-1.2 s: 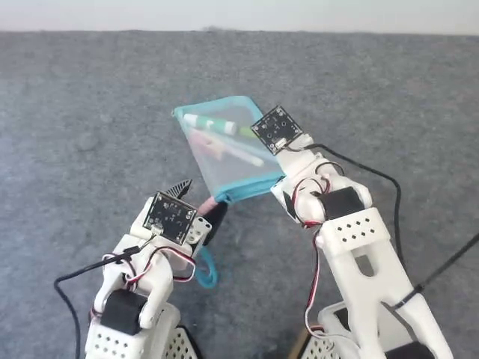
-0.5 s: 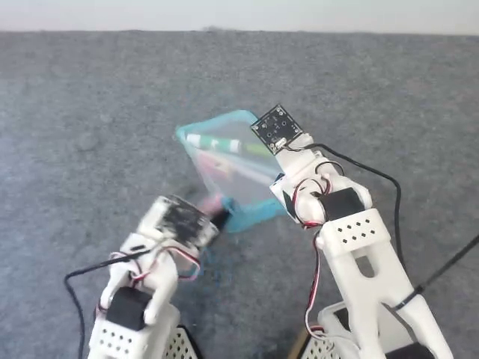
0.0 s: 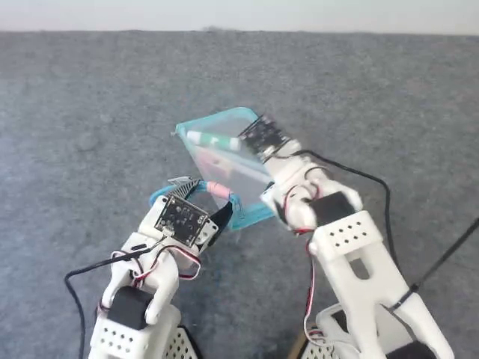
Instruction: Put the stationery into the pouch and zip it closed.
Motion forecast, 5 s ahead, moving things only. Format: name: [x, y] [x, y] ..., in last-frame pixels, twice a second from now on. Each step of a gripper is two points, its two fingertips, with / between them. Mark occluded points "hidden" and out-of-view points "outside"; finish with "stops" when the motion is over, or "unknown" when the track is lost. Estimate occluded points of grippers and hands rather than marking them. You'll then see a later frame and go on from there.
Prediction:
left gripper: [201, 179]/[232, 200] [201, 179]/[233, 200] [201, 179]/[234, 200] [201, 179]/[234, 199] [201, 178]/[234, 197] [201, 178]/[233, 196] [194, 176]/[226, 192] [183, 173]/[215, 186] [168, 168]/[202, 178] [159, 165]/[194, 172] [156, 163]/[192, 169]
right gripper: [269, 185]/[281, 176] [253, 208]/[266, 194] [250, 203]/[263, 190] [249, 199]/[263, 186] [260, 197]/[274, 185] [271, 195]/[286, 184] [276, 194]/[292, 183] [276, 193]/[294, 182] [279, 192]/[300, 181] [282, 199]/[304, 187] [285, 212]/[307, 197]

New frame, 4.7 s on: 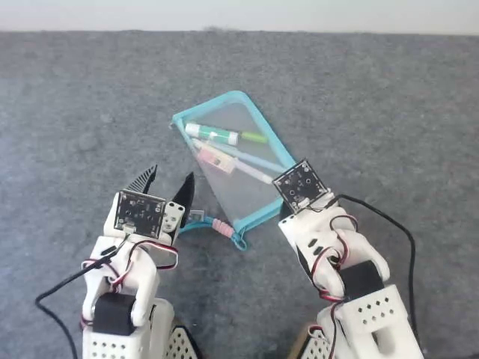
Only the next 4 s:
left gripper: [157, 165]/[192, 171] [155, 162]/[192, 168] [145, 167]/[183, 168] [155, 184]/[192, 186] [171, 203]/[204, 207] [159, 210]/[183, 212] [147, 216]/[161, 218] [142, 218]/[153, 220] [142, 218]/[153, 220]
right gripper: [283, 203]/[305, 191] [286, 217]/[308, 202] [301, 227]/[321, 216] [306, 228]/[326, 219] [308, 227]/[329, 218] [309, 231]/[327, 224] [311, 236]/[325, 229] stops

